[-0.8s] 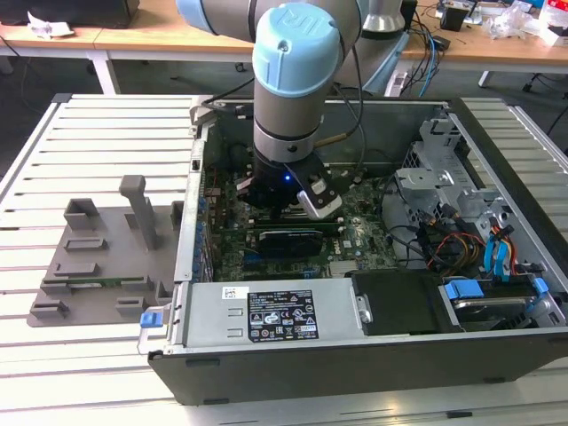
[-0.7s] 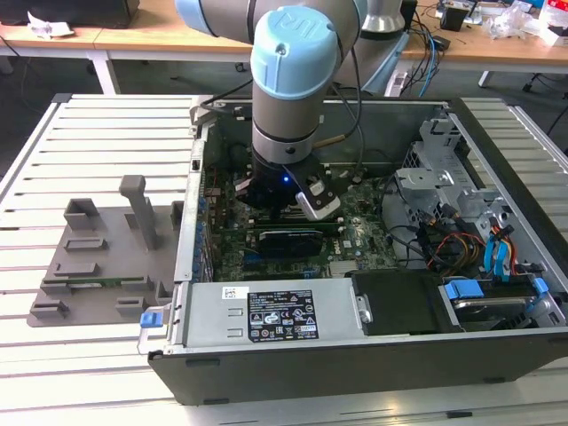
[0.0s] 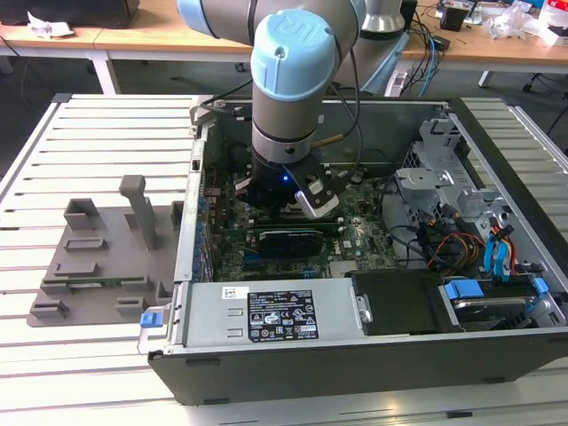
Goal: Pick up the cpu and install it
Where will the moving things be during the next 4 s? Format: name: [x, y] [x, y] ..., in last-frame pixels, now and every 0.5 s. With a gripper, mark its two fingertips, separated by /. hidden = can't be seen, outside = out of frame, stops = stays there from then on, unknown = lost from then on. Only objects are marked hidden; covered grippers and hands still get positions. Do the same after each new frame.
gripper: [274, 214]/[274, 214] [274, 212]/[274, 212] [278, 211]/[278, 211] [286, 206]/[286, 206] [293, 203]/[292, 203] [300, 199]/[299, 199] [302, 193]/[302, 193] [303, 186]/[303, 186] [304, 180]/[304, 180]

